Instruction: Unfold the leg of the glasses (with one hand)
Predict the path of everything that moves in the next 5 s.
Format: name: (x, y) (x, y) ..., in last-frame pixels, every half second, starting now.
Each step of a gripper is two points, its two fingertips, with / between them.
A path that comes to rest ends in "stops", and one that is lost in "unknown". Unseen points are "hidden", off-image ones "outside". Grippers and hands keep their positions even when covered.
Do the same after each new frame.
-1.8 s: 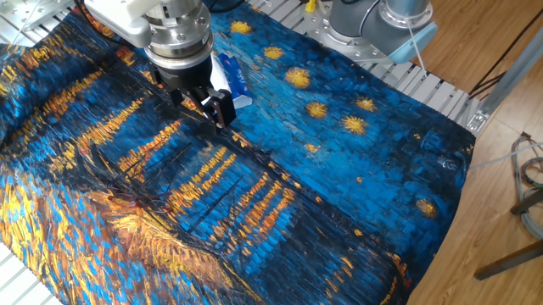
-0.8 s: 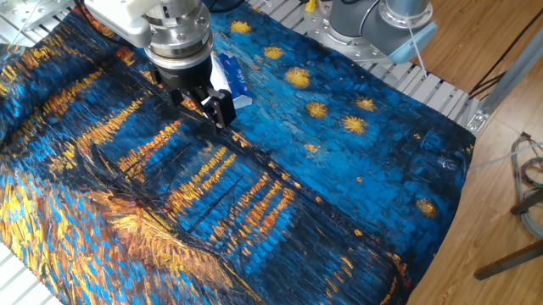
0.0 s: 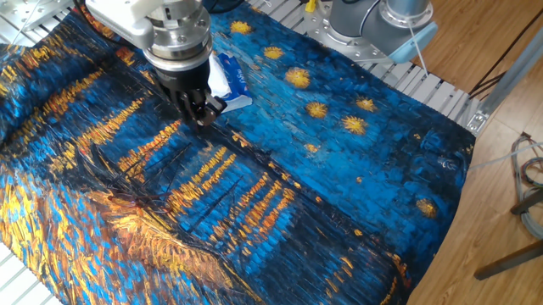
gripper: (193, 121)/(193, 120) (192, 121)/(191, 121) (191, 120)/(191, 120) (191, 121)/(191, 121) (193, 123)/(193, 123) (193, 124)/(193, 124) (190, 123)/(190, 123) (194, 124)/(193, 124) (190, 125)/(190, 125) (187, 126)/(186, 126) (175, 134)/(175, 133)

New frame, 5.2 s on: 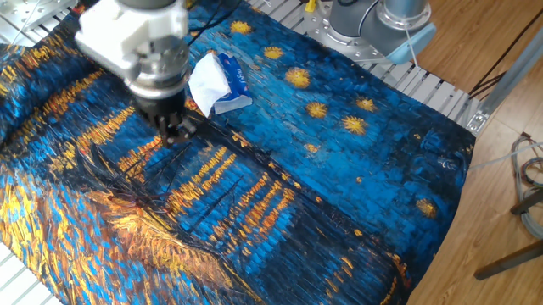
gripper: (170, 141)/(170, 140) (153, 162)/(152, 162) (144, 177)/(143, 177) (142, 187)/(139, 187) (146, 189)/(134, 188) (152, 190)/(138, 188) (152, 191)/(138, 187) (152, 191)/(137, 186) (153, 192)/(135, 192) (153, 197)/(132, 202) (150, 193)/(129, 202)

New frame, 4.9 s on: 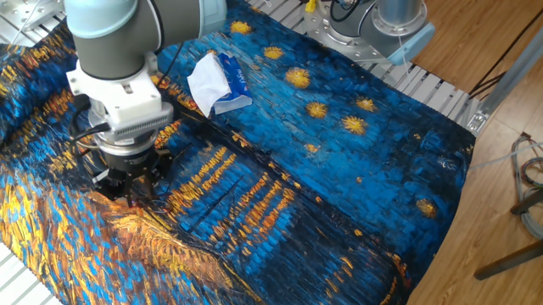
gripper: (150, 194)/(129, 202) (149, 186)/(130, 196) (154, 183)/(135, 194) (155, 182)/(137, 194) (153, 185)/(136, 197) (154, 184)/(133, 199) (149, 180)/(127, 195) (146, 186)/(125, 200) (146, 196)/(125, 210) (142, 201)/(129, 209) (136, 203)/(132, 205)

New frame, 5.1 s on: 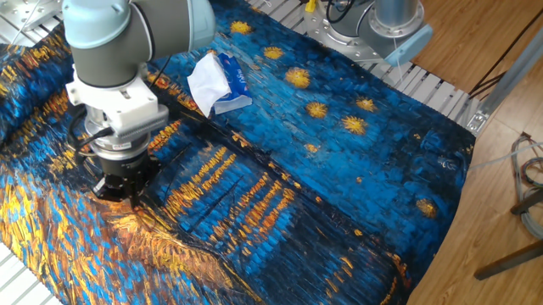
thin dark-framed glasses: (138, 202) (133, 202) (127, 199) (121, 188) (116, 174) (117, 174) (123, 182) (125, 196) (126, 206) (124, 218) (123, 221)
gripper: (135, 203)/(133, 204) (129, 197)/(128, 197) (121, 186)/(120, 187) (115, 176)/(114, 176) (107, 164)/(107, 164) (104, 157)/(103, 157) (106, 162)/(105, 162) (112, 181)/(111, 181) (112, 191)/(111, 191) (110, 197)/(109, 197) (110, 201)/(109, 201)

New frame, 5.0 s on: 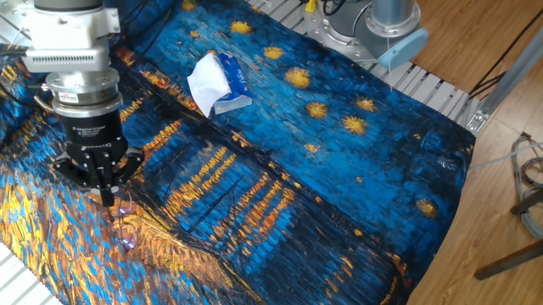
thin dark-framed glasses: (123, 221) (123, 219) (123, 216) (123, 215) (124, 213) (128, 211) stops
gripper: (110, 200)/(109, 201) (110, 199)/(110, 199) (111, 194)/(110, 194) (113, 192)/(112, 192) (115, 190)/(112, 190) (118, 183)/(106, 184) (123, 178)/(102, 180) (119, 168)/(102, 169) (106, 171)/(101, 172) (94, 185)/(94, 185) (91, 197)/(90, 197)

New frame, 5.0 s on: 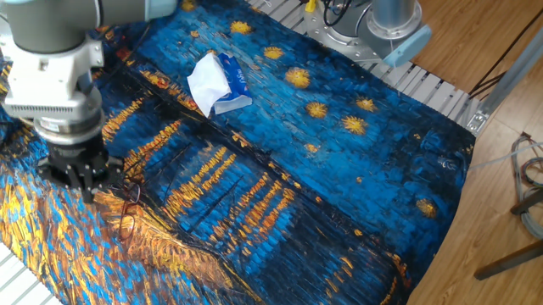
gripper: (91, 196)/(90, 196) (97, 214)/(96, 214) (106, 223)/(105, 223) (118, 214)/(118, 214) (130, 197)/(129, 197) (131, 181)/(130, 181) (128, 173)/(127, 172) (125, 179)/(125, 179) (123, 194)/(108, 191) (117, 206)/(96, 204) (122, 211)/(101, 211)

